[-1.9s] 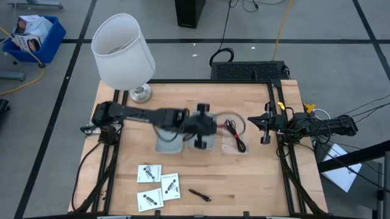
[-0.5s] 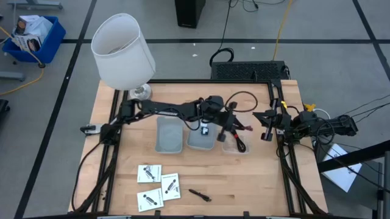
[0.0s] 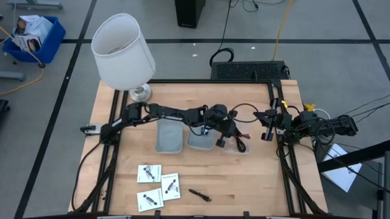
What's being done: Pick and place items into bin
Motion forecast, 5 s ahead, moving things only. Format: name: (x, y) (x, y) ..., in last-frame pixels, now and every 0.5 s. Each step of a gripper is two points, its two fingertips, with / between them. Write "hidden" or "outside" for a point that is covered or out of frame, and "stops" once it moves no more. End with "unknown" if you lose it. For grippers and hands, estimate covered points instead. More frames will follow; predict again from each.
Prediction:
robot's left gripper: (242, 135)/(241, 136) (242, 133)/(241, 135) (243, 125)/(241, 133) (234, 145)/(229, 154) (228, 152)/(224, 162) (225, 148)/(222, 158) (205, 155)/(203, 165) (197, 173)/(194, 182) (200, 193)/(196, 203) (200, 189)/(197, 198) (199, 191)/(199, 192)
robot's right gripper: (255, 112)/(255, 112) (255, 112)/(255, 112) (255, 112)/(255, 112) (253, 113)/(253, 113) (251, 115)/(251, 115) (248, 116)/(248, 116) stops

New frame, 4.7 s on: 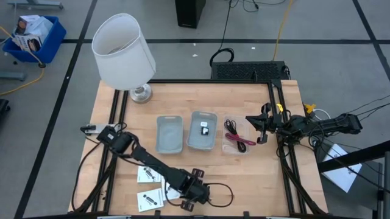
small black cable: hidden hidden (213, 153) (220, 141) (229, 135) (233, 132) stops
robot's left gripper: (199, 190)/(197, 196) (200, 189)/(199, 190) (206, 155)/(206, 155) (219, 137)/(219, 137) (230, 134)/(229, 134) (235, 126)/(235, 127) (234, 127)/(234, 127) (233, 130)/(232, 131) (232, 133)/(232, 133) (235, 129)/(233, 130) (233, 127)/(229, 130)
robot's right gripper: (246, 117)/(247, 117) (246, 117)/(246, 117) (244, 119)/(244, 119) (244, 124)/(244, 124) (247, 122)/(247, 122) stops

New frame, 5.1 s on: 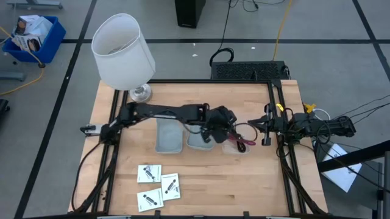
robot's left gripper: (230, 130)/(227, 132) (185, 139)/(185, 139) (170, 162)/(170, 163) (164, 157)/(164, 157) (153, 138)/(153, 139) (153, 128)/(153, 128) (152, 123)/(152, 123) (151, 121)/(152, 122) (152, 124)/(153, 125) stops
robot's right gripper: (249, 121)/(249, 121) (250, 120)/(250, 120) (249, 122)/(249, 122) (249, 122)/(249, 122) (247, 124)/(247, 122) (245, 135)/(245, 133) (237, 143)/(237, 143) (211, 172)/(209, 165) (193, 189)/(188, 178) (186, 189)/(180, 181) (182, 187)/(176, 180)

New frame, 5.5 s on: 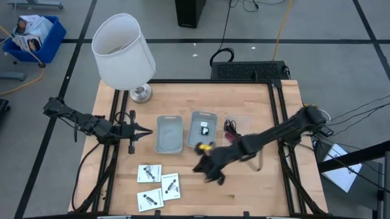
white product box: (171, 187) (171, 187) (171, 187) (171, 187) (171, 187) (170, 188) (169, 190) (170, 185) (176, 155) (180, 131) (177, 132)
robot's left gripper: (153, 131)/(153, 133) (156, 140)/(156, 141) (170, 166)/(170, 167) (179, 186)/(175, 191) (183, 188)/(179, 192) (184, 188)/(180, 190) (181, 188)/(177, 190) (180, 192)/(179, 192) (194, 168)/(194, 168) (175, 114)/(175, 114) (170, 120)/(170, 120)
robot's right gripper: (193, 173)/(193, 172) (223, 142)/(223, 142) (240, 131)/(240, 131) (240, 128)/(240, 128) stops

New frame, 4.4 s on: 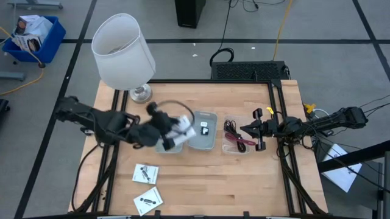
white product box: (181, 131) (177, 132) (174, 133) (171, 135) stops
robot's left gripper: (180, 119)/(180, 119) (170, 116)/(170, 116) (169, 126)/(169, 126) (164, 127)/(164, 127) (162, 128)/(162, 128) (163, 129)/(163, 129) (164, 131)/(165, 131) (162, 126)/(167, 129) (145, 144)/(146, 148) (140, 160)/(140, 162) (147, 161)/(147, 169)

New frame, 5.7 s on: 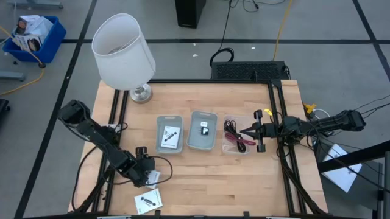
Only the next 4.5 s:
white product box: (147, 177) (149, 177) (156, 160) (169, 140) (175, 135) (171, 134) (169, 134) (170, 135) stops
robot's left gripper: (149, 163)/(149, 173) (149, 170)/(149, 171) (153, 157)/(153, 157) (169, 129)/(169, 129) (174, 133)/(174, 133) (164, 131)/(164, 131) (162, 130)/(162, 130) (164, 133)/(165, 133) (162, 128)/(166, 129) (156, 159)/(158, 164)

